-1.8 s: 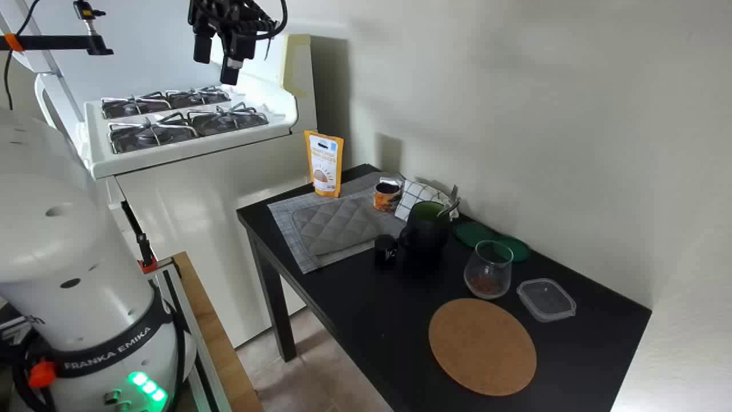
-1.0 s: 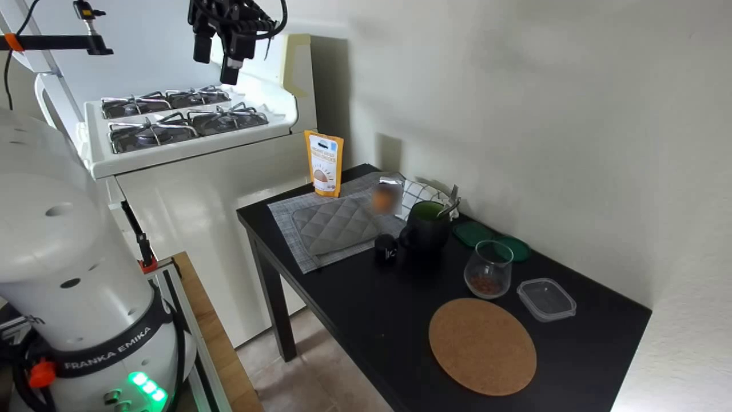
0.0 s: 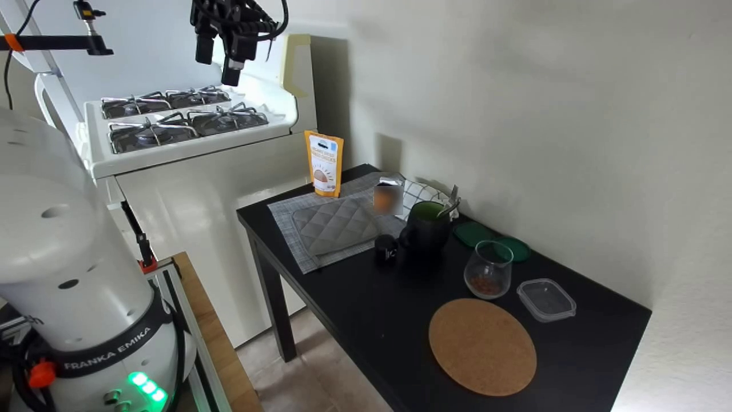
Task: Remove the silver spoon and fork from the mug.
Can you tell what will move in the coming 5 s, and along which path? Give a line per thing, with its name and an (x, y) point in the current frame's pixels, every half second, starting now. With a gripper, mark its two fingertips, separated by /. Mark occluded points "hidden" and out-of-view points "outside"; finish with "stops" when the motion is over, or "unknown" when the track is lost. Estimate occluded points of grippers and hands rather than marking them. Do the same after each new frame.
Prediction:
gripper: (231, 86)/(207, 66) (286, 123)/(261, 98) (296, 128)/(271, 104) (332, 139)/(305, 115) (455, 135)/(403, 126) (482, 127)/(429, 125) (487, 119)/(435, 120) (474, 133)/(433, 140) (455, 168)/(416, 169) (476, 188)/(437, 192) (485, 188)/(451, 193)

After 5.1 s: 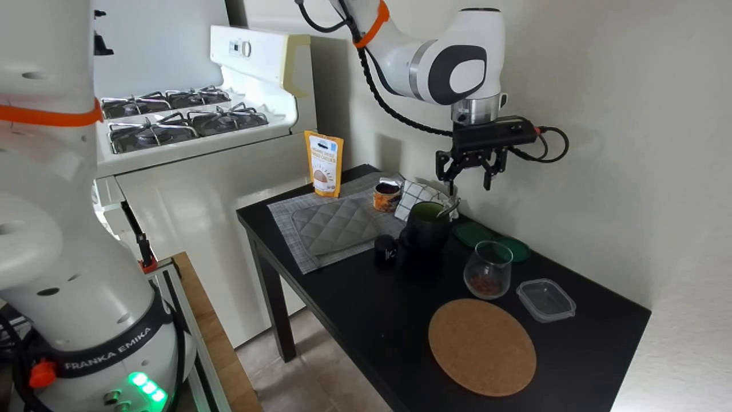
gripper: (486, 188)/(453, 193) (480, 183)/(449, 188) (471, 184)/(442, 186) (462, 188)/(436, 189) (461, 191)/(437, 191) (457, 194)/(444, 194) (455, 194)/(455, 194) (461, 177)/(455, 178) (463, 176)/(438, 179) (461, 184)/(430, 187) (453, 191)/(436, 193)

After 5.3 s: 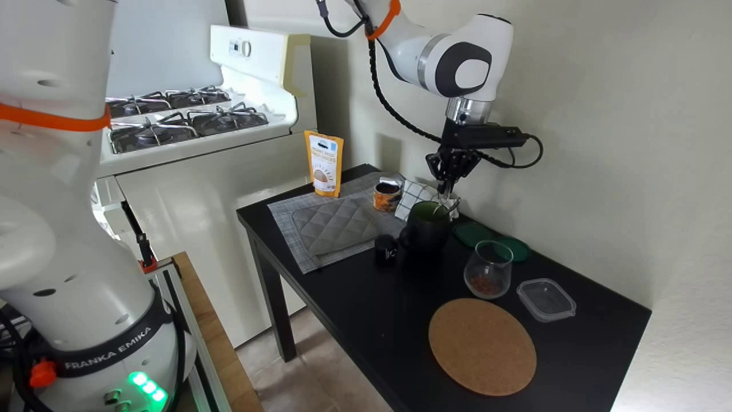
silver fork: (435, 213) (430, 209) (444, 184) (439, 162) (396, 190) (344, 231) (336, 248) (337, 258) (339, 269) hidden hidden
gripper: (449, 192)/(441, 193) (445, 187)/(444, 187) (460, 152)/(459, 153) (456, 124)/(455, 124) (408, 157)/(406, 157) (370, 210)/(368, 210) (350, 250)/(349, 249) (352, 269)/(351, 268) (359, 264)/(358, 262) (376, 277)/(375, 275) (401, 286)/(396, 279)

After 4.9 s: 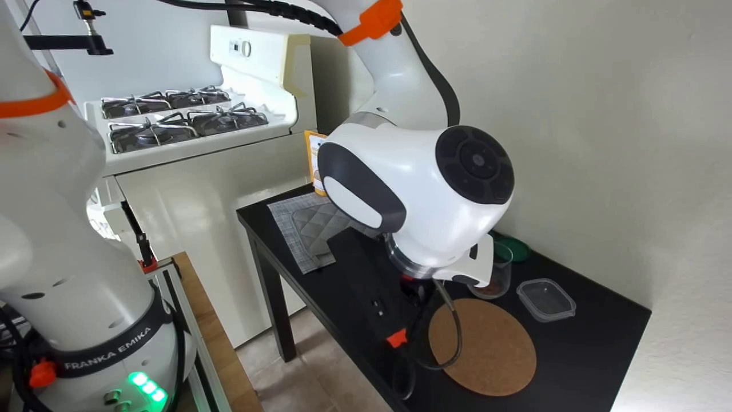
gripper: (391, 283)/(390, 282) (421, 302)/(405, 277) (457, 319)/(420, 280) (524, 241)/(473, 216) (484, 190)/(440, 169) (483, 189)/(438, 170) (468, 190)/(428, 173) (474, 205)/(439, 187) (462, 206)/(444, 196) (454, 208)/(445, 203) (454, 208)/(451, 206)

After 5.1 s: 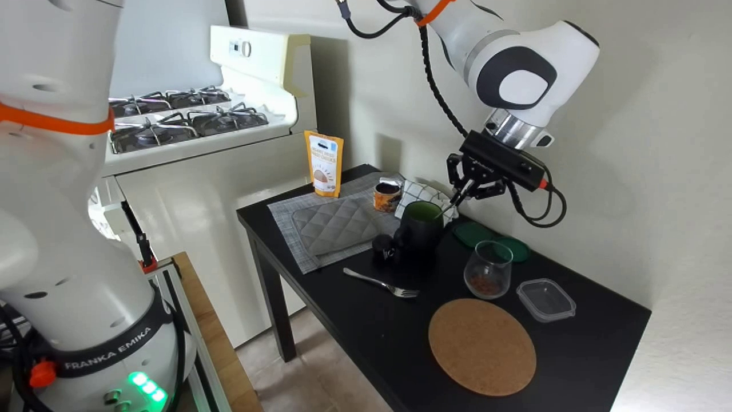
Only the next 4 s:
silver spoon: (435, 219) (447, 197) (433, 193) (398, 205) (360, 221) (344, 238) (345, 258) (361, 269) (371, 280)
gripper: (456, 205)/(454, 203) (470, 174)/(467, 173) (459, 166)/(455, 165) (416, 199)/(413, 197) (379, 215)/(376, 213) (361, 239)/(359, 237) (362, 264)/(361, 261) (378, 276)/(378, 272) (396, 282)/(395, 275)

